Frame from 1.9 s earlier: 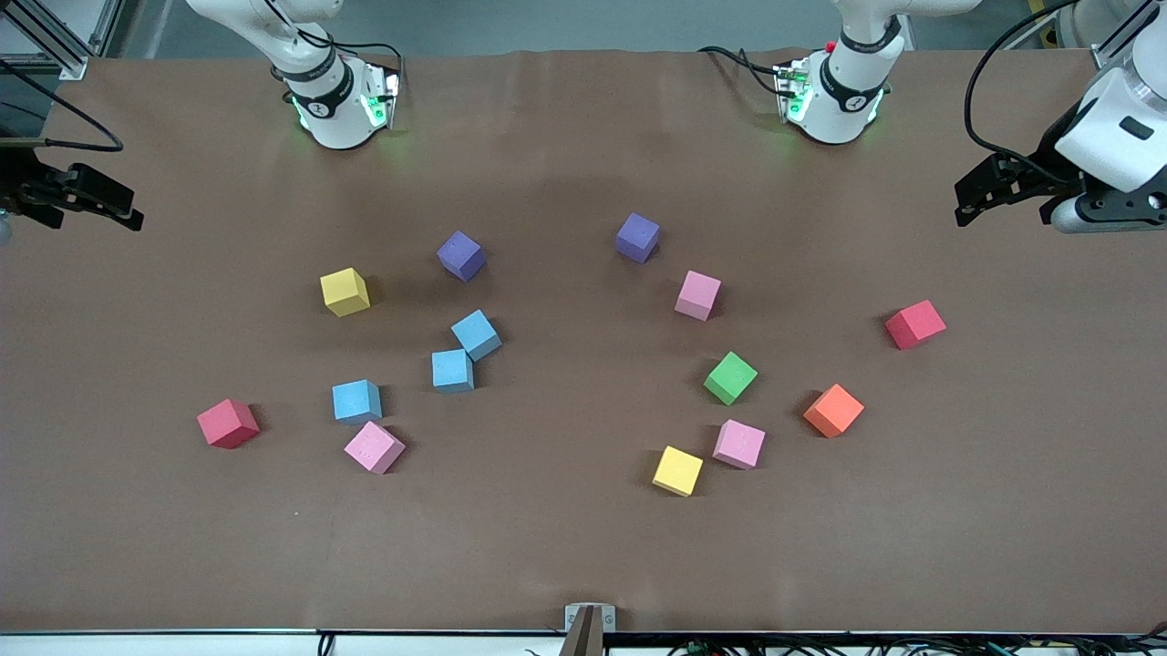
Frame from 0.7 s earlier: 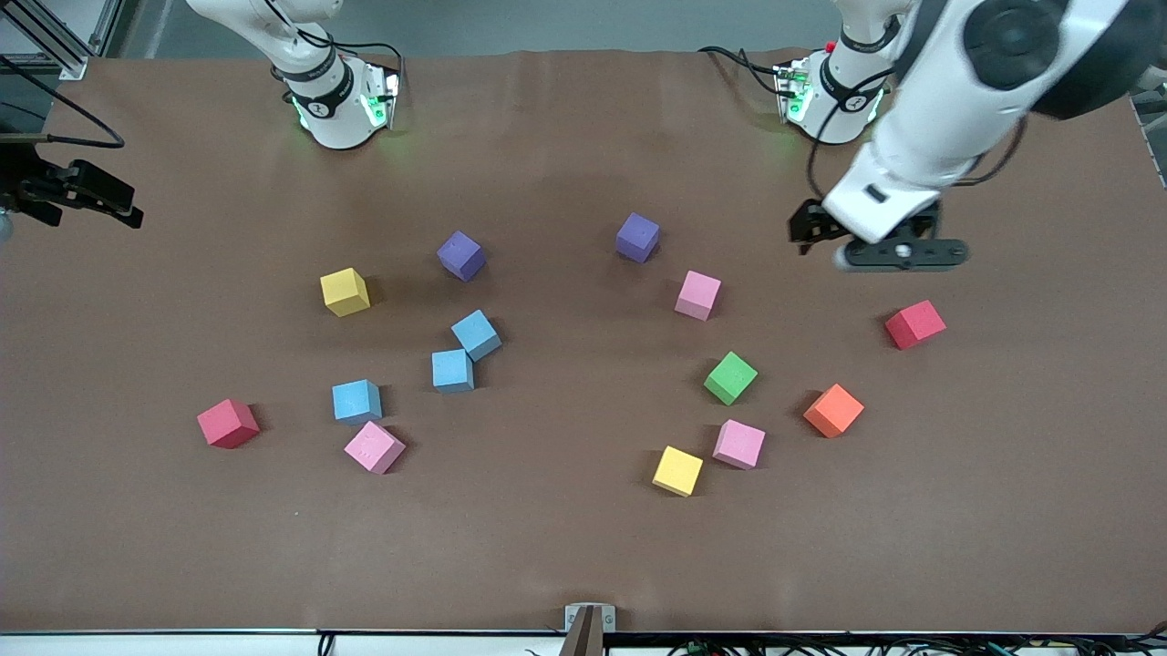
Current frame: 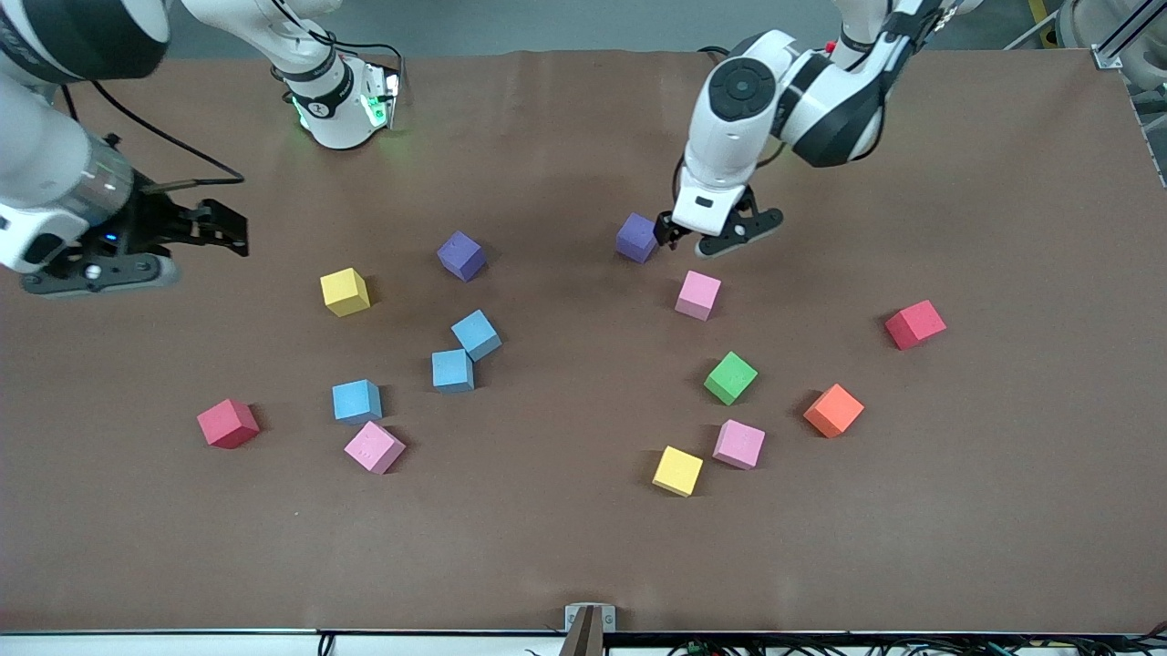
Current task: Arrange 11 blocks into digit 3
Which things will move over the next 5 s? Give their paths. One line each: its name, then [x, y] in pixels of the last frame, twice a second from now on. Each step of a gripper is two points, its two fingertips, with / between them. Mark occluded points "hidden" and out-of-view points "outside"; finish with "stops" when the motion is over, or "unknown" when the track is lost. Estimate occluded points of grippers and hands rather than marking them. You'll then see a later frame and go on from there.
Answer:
purple block: [636, 237] [636, 237] [636, 237] [636, 237] [636, 237] [635, 239] [628, 240] [611, 235] [595, 229] stops
robot's left gripper: [670, 246]/[718, 225] [632, 241]/[663, 208] [627, 242]/[651, 207] [626, 245]/[646, 210] [625, 252]/[645, 216] [629, 251]/[647, 222] [613, 252]/[635, 237] [578, 235]/[606, 231] stops
robot's right gripper: [175, 259]/[247, 249] [305, 263]/[369, 240] [385, 277]/[437, 252] [422, 275]/[460, 241] [429, 265]/[461, 230] [434, 261]/[463, 226] [444, 264]/[471, 230] [447, 264]/[469, 236] [451, 263]/[466, 240] [456, 268]/[464, 243] [459, 273]/[463, 247]

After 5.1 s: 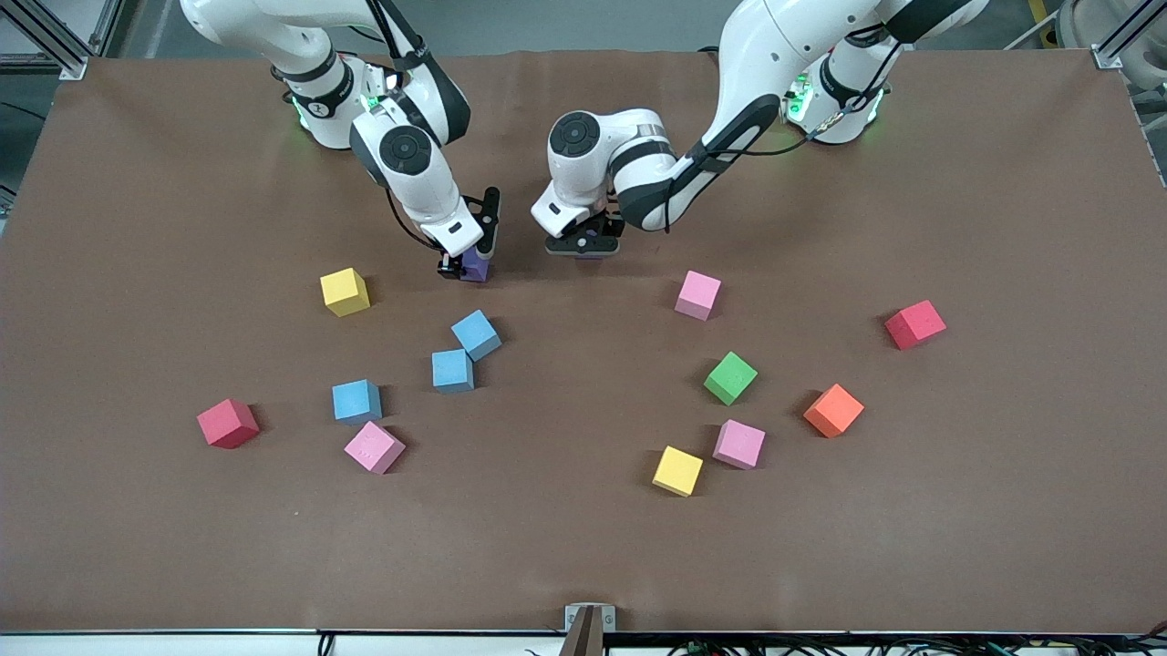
purple block: [472, 262] [473, 262] [482, 254] [498, 244] [526, 235] [547, 237] [554, 238] stops
pink block: [697, 295] [697, 295] [697, 295] [697, 295] [697, 295] [696, 295] [695, 295] [693, 295] [665, 275] [639, 256] [632, 251]
robot's left gripper: [574, 240]/[602, 240] [571, 242]/[608, 242] [560, 242]/[605, 232] [620, 268]/[661, 239] [693, 306]/[715, 262] [703, 318]/[718, 275] [698, 311]/[712, 270] [696, 307]/[703, 281] [669, 288]/[672, 264] [643, 263]/[642, 240] [637, 257]/[636, 234]
robot's right gripper: [459, 273]/[463, 247] [459, 273]/[463, 247] [462, 267]/[466, 241] [485, 251]/[489, 226] [515, 245]/[518, 220] [537, 246]/[541, 221] [551, 248]/[555, 223] [554, 250]/[558, 221] [546, 258]/[550, 217] [478, 284]/[493, 238] [419, 319]/[444, 273]

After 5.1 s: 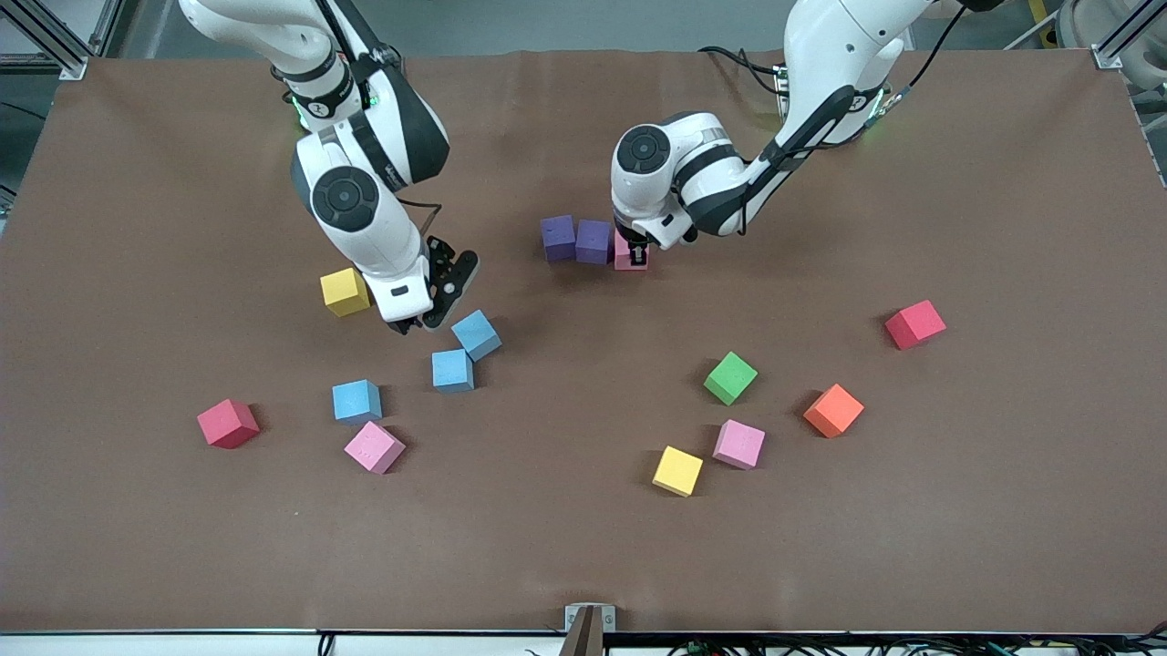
blue block: [476, 335] [476, 335] [476, 335] [478, 338] [480, 340] [481, 339] [480, 338] [482, 340] [508, 317] [534, 293] [547, 275]
robot's left gripper: [636, 258]/[635, 234] [631, 259]/[630, 236] [629, 256]/[627, 233] [627, 254]/[625, 231] [622, 256]/[620, 233] [621, 261]/[618, 226] [617, 256]/[615, 213] [622, 253]/[621, 207] [660, 308]/[669, 258] [707, 355]/[734, 312] [718, 379]/[755, 345]
robot's right gripper: [417, 322]/[444, 277] [425, 322]/[468, 296] [452, 327]/[492, 301] [455, 335]/[493, 306] [449, 340]/[488, 312] [452, 343]/[491, 315] [458, 351]/[496, 323] [471, 348]/[496, 331] [509, 314]/[538, 308] [526, 295]/[555, 293] [536, 278]/[564, 278]

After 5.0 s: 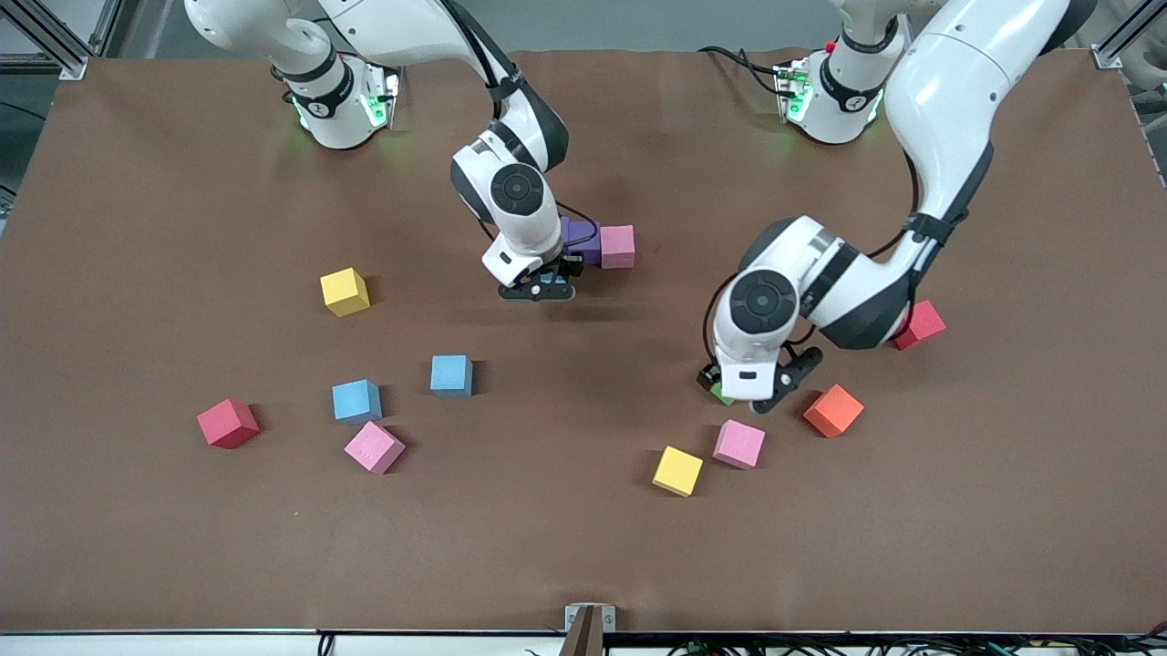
blue block: [450, 374] [450, 374] [450, 374] [450, 374] [450, 374] [450, 377] [450, 379] [454, 382] [484, 366] [529, 336] [548, 318]
robot's left gripper: [716, 377]/[752, 342] [727, 399]/[761, 364] [724, 395]/[756, 360] [722, 397]/[751, 364] [725, 396]/[744, 374] [716, 405]/[733, 380] stops
robot's right gripper: [535, 278]/[563, 278] [537, 275]/[565, 274] [537, 274]/[565, 274] [529, 271]/[574, 271] [498, 294]/[547, 294] [431, 345]/[481, 342] [427, 371]/[474, 368] [433, 378]/[467, 374] [462, 368]/[489, 365] [522, 330]/[548, 328] [531, 322]/[557, 319]

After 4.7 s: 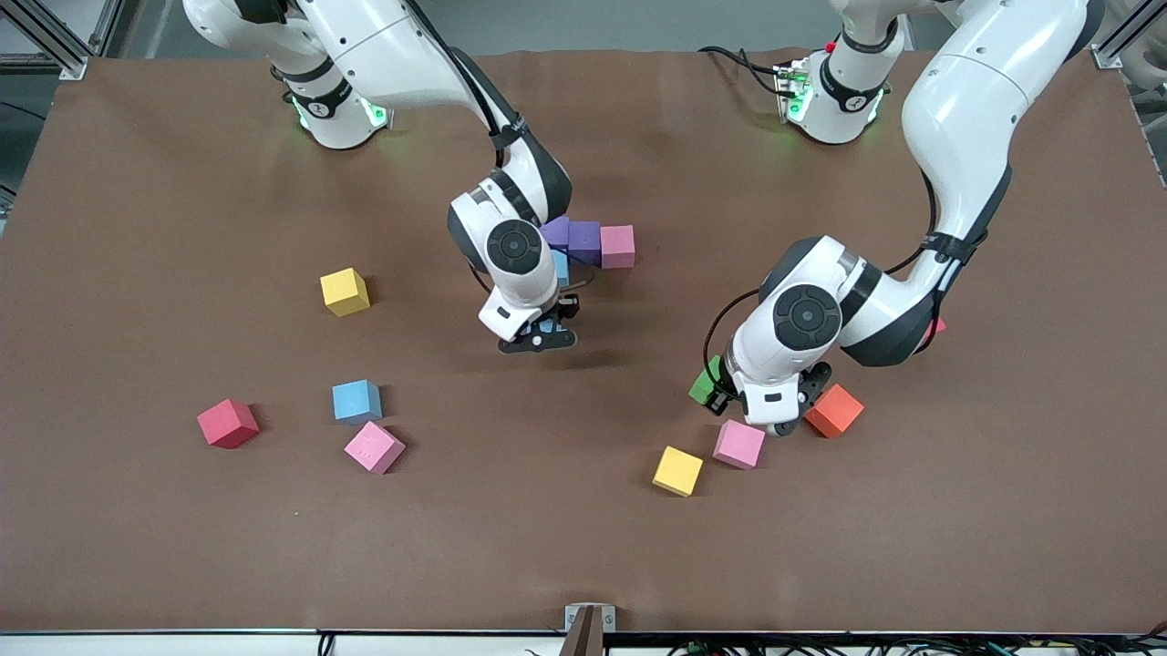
green block: [715, 381] [715, 381] [712, 380] [708, 377] [697, 369] [681, 359] [652, 342] [617, 319] [599, 307] [589, 303] [586, 302]
robot's left gripper: [713, 401]/[731, 376] [713, 401]/[732, 375] [712, 400]/[731, 375] [707, 397]/[726, 372] [694, 386]/[713, 362] [682, 378]/[698, 351] [659, 356]/[661, 327] [624, 330]/[622, 302] [604, 318]/[604, 291] [594, 314]/[594, 287] [591, 314]/[591, 288]
robot's right gripper: [530, 323]/[556, 320] [535, 316]/[561, 313] [539, 310]/[564, 306] [538, 306]/[563, 302] [538, 304]/[563, 300] [523, 300]/[570, 293] [456, 340]/[508, 328] [366, 415]/[410, 380] [358, 455]/[395, 415] [352, 463]/[388, 424] [349, 468]/[386, 430]

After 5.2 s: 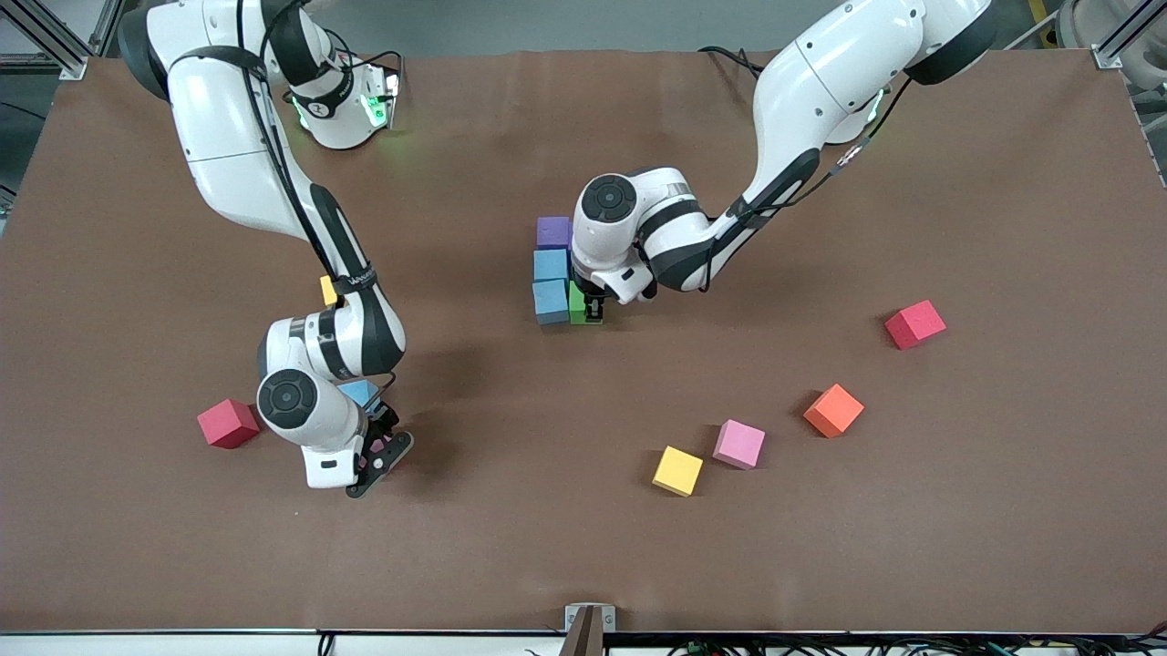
pink block: [374, 448] [408, 437] [443, 427] [492, 401] [533, 374] [547, 354] [551, 341] stops
pink block: [738, 443] [738, 443] [738, 443] [738, 443] [738, 443] [738, 443] [738, 443] [738, 443] [738, 441] [723, 404] [680, 346]
robot's left gripper: [590, 314]/[591, 288] [590, 317]/[590, 286] [588, 324]/[588, 281] [602, 316]/[606, 269] [672, 378]/[686, 328] [732, 439]/[748, 390] [738, 457]/[756, 410] [744, 470]/[759, 424] [737, 463]/[748, 429] [726, 422]/[734, 394] [681, 354]/[682, 330]
robot's right gripper: [358, 465]/[386, 436] [374, 455]/[398, 433] [417, 429]/[445, 413] [476, 395]/[506, 388] [518, 371]/[548, 367] [530, 353]/[560, 348] [534, 340]/[563, 336] [535, 339]/[565, 336] [533, 339]/[569, 336] [503, 342]/[554, 339] [394, 390]/[448, 378]

